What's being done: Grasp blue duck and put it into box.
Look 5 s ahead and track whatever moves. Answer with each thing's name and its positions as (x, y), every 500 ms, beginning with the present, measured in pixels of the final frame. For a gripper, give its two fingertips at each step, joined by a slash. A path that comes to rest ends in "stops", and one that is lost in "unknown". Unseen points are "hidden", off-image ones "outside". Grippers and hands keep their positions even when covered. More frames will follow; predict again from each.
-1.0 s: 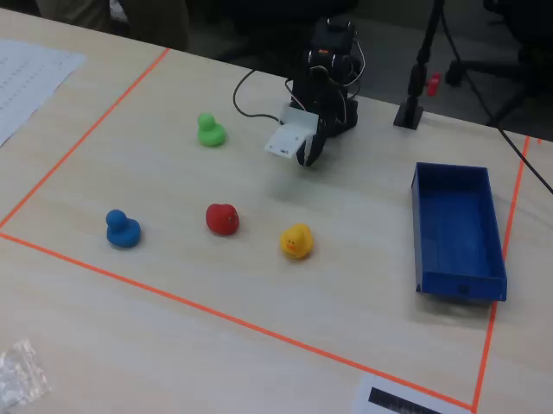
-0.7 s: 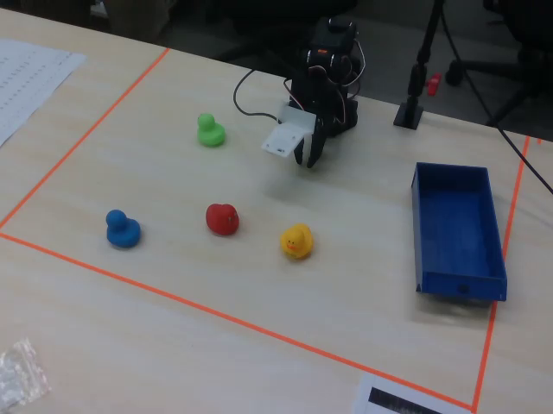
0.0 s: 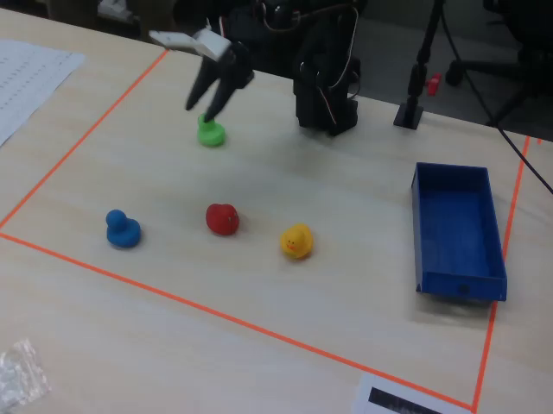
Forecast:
blue rubber duck: (123, 229) (123, 229) (123, 229) (123, 229) (123, 229) (123, 229) (127, 226) (206, 217) hidden hidden hidden
gripper: (188, 115)/(201, 125) (93, 98)/(100, 110) (80, 145)/(88, 163) (99, 196)/(113, 216) (94, 204)/(108, 225) (100, 216)/(112, 235) (109, 225)/(111, 229) (175, 220)/(177, 222) (369, 205)/(375, 206) (459, 198)/(465, 198) (434, 195)/(476, 198)

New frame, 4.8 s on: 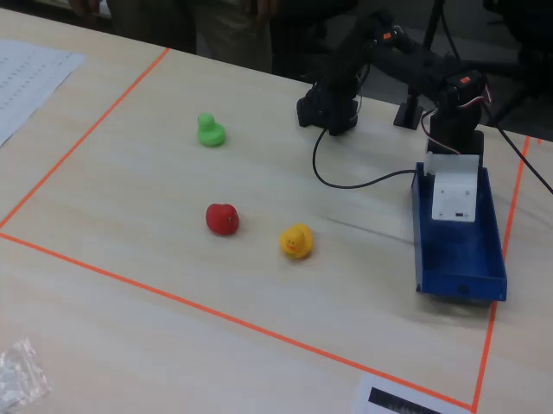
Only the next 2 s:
gripper: (447, 204)/(471, 205) (411, 184)/(427, 184) (294, 154)/(294, 154) (277, 169)/(277, 169) (299, 163)/(300, 163)

